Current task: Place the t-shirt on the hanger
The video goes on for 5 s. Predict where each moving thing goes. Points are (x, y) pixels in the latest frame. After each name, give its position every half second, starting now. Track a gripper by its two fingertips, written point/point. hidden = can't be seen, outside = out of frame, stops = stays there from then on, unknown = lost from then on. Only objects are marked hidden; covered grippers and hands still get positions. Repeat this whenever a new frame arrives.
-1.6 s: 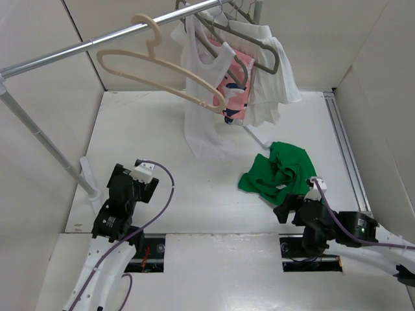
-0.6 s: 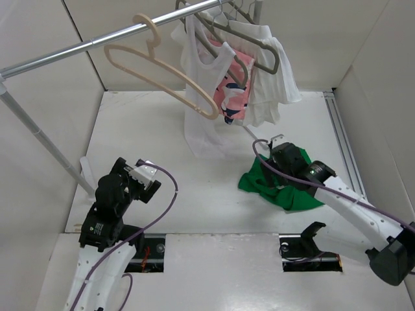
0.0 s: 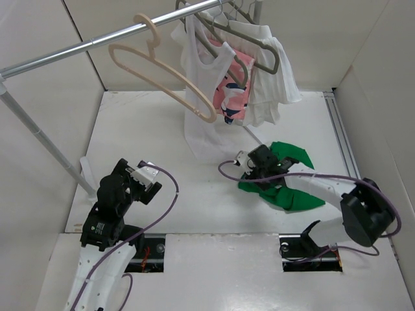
green t-shirt: (283, 177) (237, 191) (198, 204) stops
beige hanger: (161, 75) (161, 76) (161, 76) (160, 76) (160, 76) (157, 74) (150, 69) (150, 54) (160, 119) (194, 167) (192, 174)
robot's left gripper: (128, 167)/(151, 182) (133, 163)/(155, 181) (140, 171)/(154, 192) (139, 172)/(154, 191) (137, 172)/(153, 190) (137, 172)/(153, 190) (137, 170)/(154, 188) (136, 162)/(155, 180) (129, 160)/(153, 179) (144, 152)/(165, 181) (167, 160)/(172, 180)
robot's right gripper: (258, 185)/(258, 185) (176, 189)/(176, 180) (197, 200)/(199, 184) (195, 173)/(198, 148) (182, 96)/(200, 73) (187, 91)/(189, 88) (182, 93)/(183, 92) (189, 81)/(190, 80) (203, 140)/(203, 139) (231, 176)/(232, 175) (224, 178)/(225, 177)

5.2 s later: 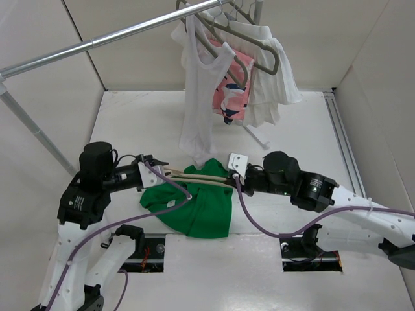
beige hanger: (193, 178) (193, 174) (193, 173) (195, 174) (213, 176) (239, 181) (240, 184) (238, 185) (237, 185) (239, 187) (240, 197)
robot's left gripper: (169, 164)/(171, 171) (169, 169)/(169, 171) (169, 172)/(170, 174) (170, 172)/(170, 175) (136, 147)/(158, 169) (144, 176)/(153, 196) (144, 187)/(149, 201) (146, 181)/(152, 199) (146, 191)/(150, 204) (148, 194)/(149, 195) (163, 168)/(164, 169)
robot's right gripper: (223, 180)/(223, 179) (212, 189)/(216, 168) (182, 175)/(182, 152) (177, 181)/(178, 170) (206, 184)/(208, 174) (227, 187)/(231, 177) (227, 190)/(231, 180) (225, 193)/(229, 183) (224, 193)/(228, 183) (222, 196)/(224, 186) (237, 211)/(237, 200)

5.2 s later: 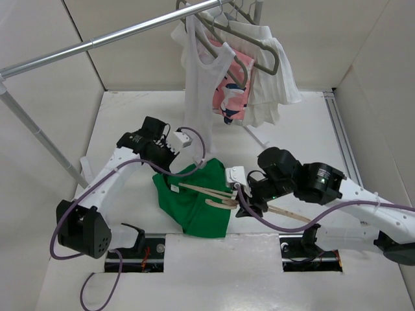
green t-shirt: (197, 197) (197, 196) (196, 194) (195, 189) (191, 175) (190, 173) (191, 174) stops
beige hanger: (240, 203) (224, 195) (212, 191) (205, 186) (210, 183) (208, 182) (208, 185) (209, 187) (209, 187) (206, 183) (206, 183)
robot's left gripper: (166, 169)/(167, 170) (164, 168)/(165, 169) (170, 165)/(171, 166) (178, 166)/(178, 168) (171, 170)/(175, 188) (160, 150)/(167, 173) (159, 136)/(160, 156) (174, 147)/(170, 159) (177, 156)/(175, 161) (182, 164)/(178, 174) (180, 160)/(180, 162)
robot's right gripper: (235, 215)/(234, 204) (213, 206)/(213, 195) (203, 203)/(204, 193) (198, 189)/(202, 179) (199, 187)/(203, 178) (198, 191)/(201, 182) (199, 193)/(201, 184) (199, 196)/(201, 187) (200, 196)/(202, 187) (196, 190)/(198, 181) (197, 188)/(199, 179)

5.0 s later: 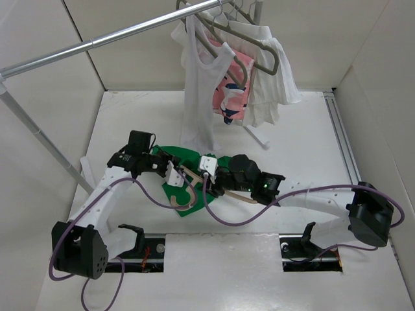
green t-shirt: (191, 177) (193, 183) (192, 190) (190, 197) (187, 202) (188, 206) (186, 214) (186, 214) (188, 213) (186, 214) (191, 212)
beige hanger: (206, 183) (204, 171) (207, 175) (210, 178) (218, 168) (221, 182) (222, 200) (221, 200) (221, 195) (221, 190) (218, 179)
robot's left gripper: (180, 160)/(180, 162) (177, 172)/(177, 174) (175, 177)/(175, 180) (177, 185)/(178, 188) (183, 178)/(184, 181) (185, 190)/(185, 194) (183, 197)/(183, 200) (183, 194)/(183, 197) (184, 190)/(184, 193) (184, 190)/(184, 194) (182, 187)/(183, 190)
robot's right gripper: (197, 188)/(199, 179) (215, 162)/(232, 145) (247, 170)/(264, 162) (250, 179)/(263, 174) (248, 188)/(260, 183) (229, 193)/(244, 188) (204, 185)/(211, 174) (208, 196)/(211, 183) (199, 196)/(202, 182) (200, 191)/(200, 191) (237, 180)/(237, 180)

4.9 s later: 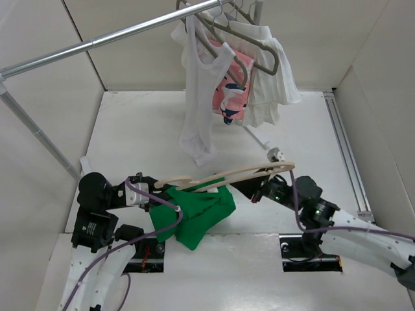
green t-shirt: (192, 211) (187, 215) (183, 213) (182, 212) (182, 212) (180, 210) (178, 209) (174, 209) (175, 209) (177, 208) (179, 207)
beige hanger: (218, 179) (218, 176) (215, 168) (214, 170) (214, 170) (211, 173) (208, 174) (204, 175) (203, 174) (200, 166) (202, 162)
robot's left gripper: (183, 188)/(183, 191) (181, 187)/(182, 190) (181, 180)/(181, 182) (179, 179)/(179, 182) (179, 179)/(180, 182) (178, 176)/(179, 179) (182, 176)/(182, 182) (178, 176)/(179, 184) (177, 178)/(177, 180) stops
robot's right gripper: (229, 181)/(229, 181) (244, 187)/(253, 180) (287, 175)/(304, 159) (222, 171)/(225, 144) (211, 170)/(211, 158) (207, 172)/(207, 171) (194, 178)/(194, 176) (195, 177)/(195, 176) (194, 179)/(193, 174) (215, 156)/(230, 129) (229, 190)/(240, 180)

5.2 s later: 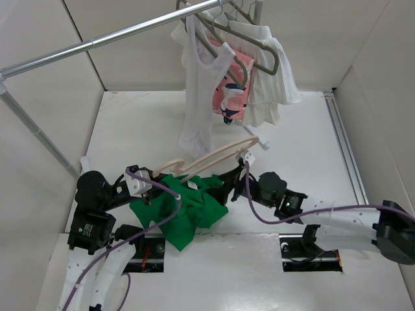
green t-shirt: (180, 206) (181, 208) (188, 209) (208, 205) (212, 205) (198, 212) (198, 212) (198, 211) (200, 207) (207, 202) (213, 202)
beige hanger: (204, 161) (204, 164) (209, 172) (214, 183) (211, 181) (204, 189) (201, 186) (200, 184) (197, 179) (200, 181) (201, 183)
robot's left gripper: (177, 176)/(178, 178) (177, 173)/(178, 176) (178, 182)/(179, 184) (177, 191)/(177, 194) (174, 185)/(174, 188) (171, 191)/(171, 194) (168, 191)/(169, 193) (168, 188)/(169, 190) (167, 186)/(167, 189) (168, 187)/(168, 189) (169, 189)/(170, 191)
robot's right gripper: (206, 190)/(217, 177) (185, 183)/(190, 174) (214, 184)/(214, 184) (246, 186)/(246, 186) (256, 175)/(259, 173) (245, 201)/(257, 192) (231, 202)/(242, 193) (222, 206)/(222, 206) (235, 182)/(235, 182) (271, 190)/(271, 190) (288, 177)/(288, 177)

